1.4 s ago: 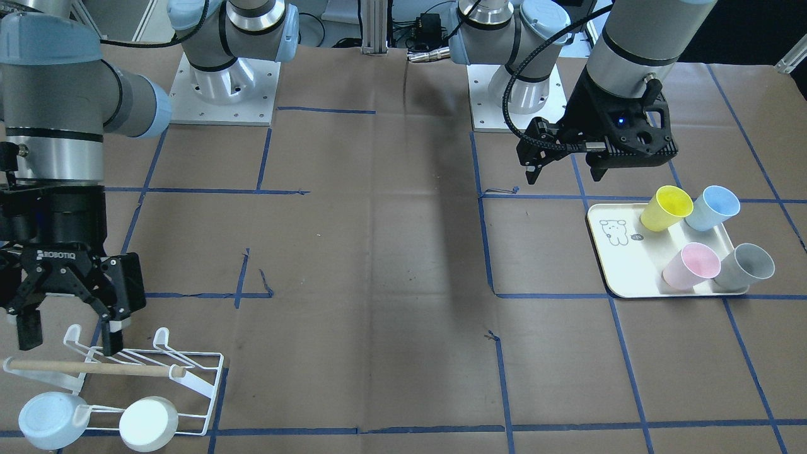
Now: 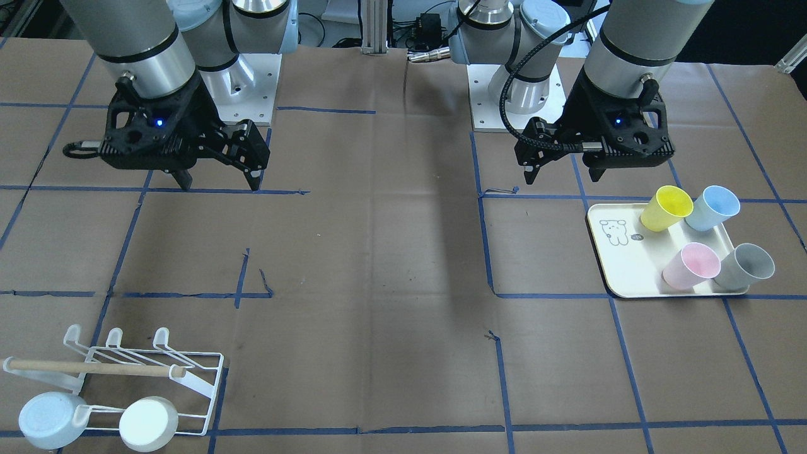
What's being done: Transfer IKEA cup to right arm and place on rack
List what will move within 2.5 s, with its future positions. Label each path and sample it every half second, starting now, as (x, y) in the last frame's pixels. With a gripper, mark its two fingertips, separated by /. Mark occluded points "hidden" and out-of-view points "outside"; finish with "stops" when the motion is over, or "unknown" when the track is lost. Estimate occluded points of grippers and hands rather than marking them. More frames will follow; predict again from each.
robot's right gripper: (255, 171)/(194, 171) (240, 163)/(177, 161) stops

